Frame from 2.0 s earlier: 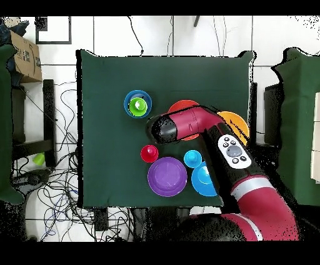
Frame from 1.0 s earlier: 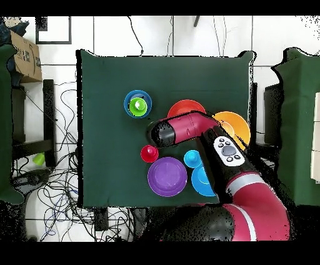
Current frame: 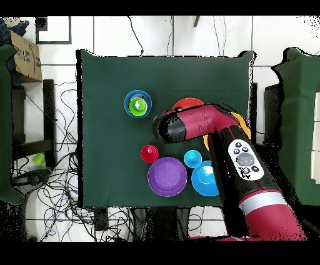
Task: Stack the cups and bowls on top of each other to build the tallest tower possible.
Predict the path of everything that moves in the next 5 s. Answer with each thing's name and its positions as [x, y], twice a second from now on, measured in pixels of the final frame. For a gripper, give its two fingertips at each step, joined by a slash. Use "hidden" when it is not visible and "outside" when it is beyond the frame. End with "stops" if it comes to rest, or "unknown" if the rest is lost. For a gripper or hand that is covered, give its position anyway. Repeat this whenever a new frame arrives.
gripper: [167, 117]/[175, 112] [166, 118]/[175, 113] [165, 120]/[173, 115] [163, 122]/[172, 117] [164, 125]/[172, 120] [166, 125]/[174, 120] [168, 126]/[176, 121] [172, 125]/[180, 121] [189, 124]/[199, 120] [191, 123]/[201, 120] [187, 129]/[196, 125]

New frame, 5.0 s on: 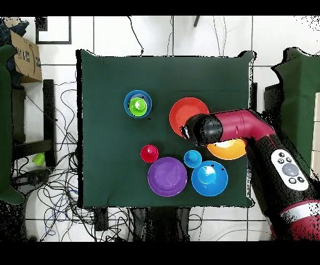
orange bowl: [230, 136] [230, 136] [230, 136] [230, 136] [230, 136] [230, 136] [230, 136] [230, 136] [229, 136] [227, 136] [224, 138]
gripper: [187, 129]/[196, 125] [192, 132]/[200, 128] [193, 132]/[202, 128] [190, 134]/[199, 129] [193, 138]/[201, 133] [195, 139]/[203, 134] [196, 139]/[204, 134] [202, 138]/[210, 133] [203, 138]/[212, 133] [197, 142]/[205, 137] [196, 144]/[203, 139]

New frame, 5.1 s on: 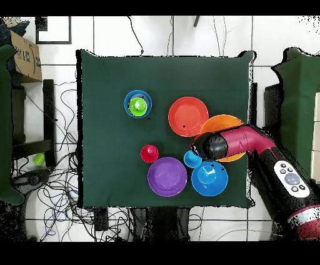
orange bowl: [223, 138] [224, 137] [229, 134] [229, 134] [229, 134] [229, 134] [229, 134] [228, 134] stops
gripper: [196, 145]/[203, 140] [196, 145]/[204, 140] [204, 141]/[212, 136] [203, 138]/[211, 133] [192, 137]/[200, 131] [188, 137]/[195, 131] [200, 141]/[208, 136] [213, 146]/[220, 141] [214, 147]/[222, 142] [217, 149]/[226, 145] [219, 146]/[228, 143]

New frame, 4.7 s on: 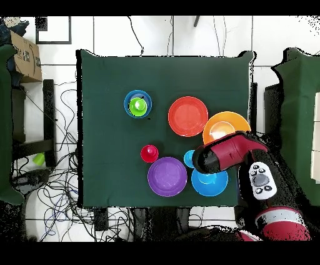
orange bowl: [226, 135] [226, 135] [223, 139] [221, 141] stops
gripper: [219, 148]/[228, 145] [217, 146]/[226, 143] [208, 149]/[217, 146] [206, 148]/[215, 145] [211, 148]/[221, 146] [209, 144]/[219, 143] [200, 142]/[210, 139] [197, 144]/[207, 142] [195, 146]/[205, 143] [193, 145]/[203, 142] [192, 145]/[201, 142]

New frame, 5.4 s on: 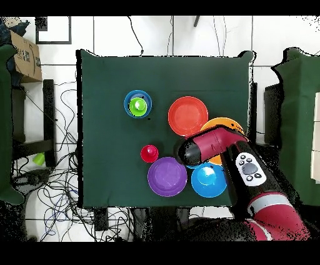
orange bowl: [221, 141] [221, 141] [223, 140] [225, 139] [228, 133] [237, 126] [245, 126] [233, 119] [213, 106] [195, 96] [167, 89]
gripper: [191, 146]/[200, 143] [192, 146]/[201, 142] [202, 142]/[202, 142] [204, 140]/[204, 140] [207, 138]/[207, 138] [217, 134]/[217, 134] [224, 133]/[224, 133] [207, 126]/[207, 126] [191, 115]/[191, 115] [176, 106]/[176, 106] [148, 97]/[148, 97]

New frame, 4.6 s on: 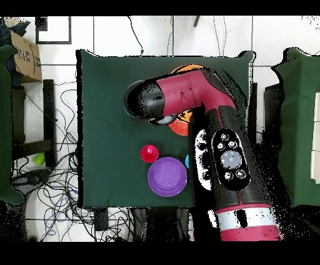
orange bowl: [191, 94] [161, 88] [143, 88] [147, 91] [156, 97] [154, 104] [151, 108] [164, 118] [162, 120] [156, 126] [150, 124]
gripper: [173, 105]/[173, 105] [144, 96]/[144, 96] [125, 97]/[125, 97] [128, 100]/[128, 100] [140, 104]/[140, 104] [134, 113]/[134, 113] [132, 120]/[132, 120] [142, 125]/[142, 125] [142, 129]/[142, 129] [137, 133]/[137, 133] [130, 133]/[130, 133]

